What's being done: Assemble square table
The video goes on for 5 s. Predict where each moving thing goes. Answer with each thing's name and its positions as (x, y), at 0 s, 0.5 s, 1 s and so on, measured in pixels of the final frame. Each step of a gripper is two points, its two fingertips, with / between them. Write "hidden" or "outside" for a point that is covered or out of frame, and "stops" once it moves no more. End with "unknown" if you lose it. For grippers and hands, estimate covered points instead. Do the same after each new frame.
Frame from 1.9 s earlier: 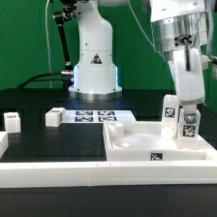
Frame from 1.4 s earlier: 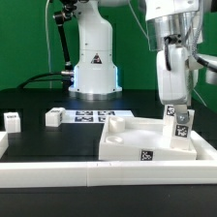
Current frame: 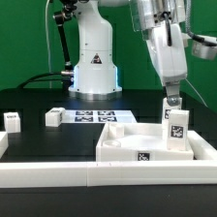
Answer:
white table leg: (171, 116) (171, 116) (171, 116) (171, 116) (171, 116) (171, 116) (171, 116) (171, 116) (169, 116) (167, 115) (166, 115)
gripper: (168, 96)/(175, 104) (152, 95)/(167, 103) (130, 99)/(154, 106) (125, 100)/(155, 106) (110, 110)/(146, 112) (100, 118)/(136, 117) (87, 132)/(121, 133) (85, 138)/(117, 139) (99, 138)/(104, 139) stops

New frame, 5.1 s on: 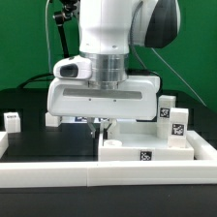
white square tabletop: (143, 142) (129, 137) (116, 135) (115, 134) (103, 134) (127, 139) (132, 141) (147, 145) (154, 148) stops
white table leg: (178, 129) (168, 122) (156, 117) (154, 114) (137, 111) (155, 113) (157, 113) (167, 116) (173, 118) stops
white table leg: (166, 115) (140, 110) (119, 108) hidden (85, 108) (103, 111) (105, 112) (113, 115) (117, 118) stops
gripper: (99, 138)/(103, 139) (90, 140)/(93, 139) (83, 140)/(86, 139) (97, 144)/(99, 143) (93, 144)/(94, 143) (127, 148)/(127, 146) (130, 149)/(130, 148) (158, 153)/(157, 152) (160, 157)/(158, 153) (154, 151)/(149, 135) (119, 116)/(120, 104)

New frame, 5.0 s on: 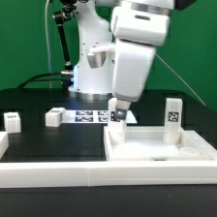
gripper: (119, 116)/(120, 104) (96, 106)/(102, 95) (78, 105)/(100, 98) (64, 104)/(95, 101) (50, 101)/(83, 100) (41, 102)/(72, 101) (36, 104)/(66, 103) (40, 107)/(68, 106) (41, 110)/(68, 108) (41, 114)/(68, 113) (43, 116)/(69, 115)

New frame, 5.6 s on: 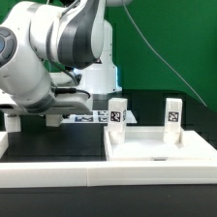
white table leg: (56, 117) (60, 116) (65, 108) (67, 103) (68, 104) (69, 105) (66, 107) (87, 105) (96, 106) (121, 105) (150, 104)
gripper: (48, 117)/(63, 117) (52, 117)/(63, 117) (62, 106)/(74, 105) (59, 105)/(72, 104) (67, 95)/(82, 94) (60, 101)/(75, 100) (56, 100)/(72, 101) (79, 97)/(96, 97) (84, 98)/(101, 99) (141, 95)/(158, 95) (143, 96)/(161, 95)

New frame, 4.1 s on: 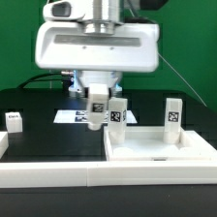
white table leg: (97, 106) (127, 105) (153, 104) (169, 105) (182, 107) (189, 112) (194, 118) (193, 123) (193, 127) (192, 130) (193, 130)
gripper: (94, 97)/(111, 97) (137, 95)/(154, 95) (150, 96)/(168, 96) (160, 96)/(178, 95) (173, 97)/(191, 96) (178, 102)/(196, 101) (185, 107)/(203, 107) (185, 113)/(202, 112) (185, 116)/(202, 116) (184, 120)/(201, 120) (178, 121)/(208, 120)

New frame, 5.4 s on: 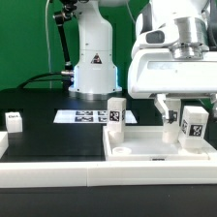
gripper: (174, 121)/(211, 120) (172, 111)/(210, 111) (169, 120)/(206, 119) (174, 116)/(211, 114) (172, 114)/(211, 112) (184, 114)/(202, 113) (184, 113)/(202, 114) (185, 112)/(201, 115) (188, 112)/(200, 116) (193, 113)/(201, 117) (197, 113)/(201, 117)

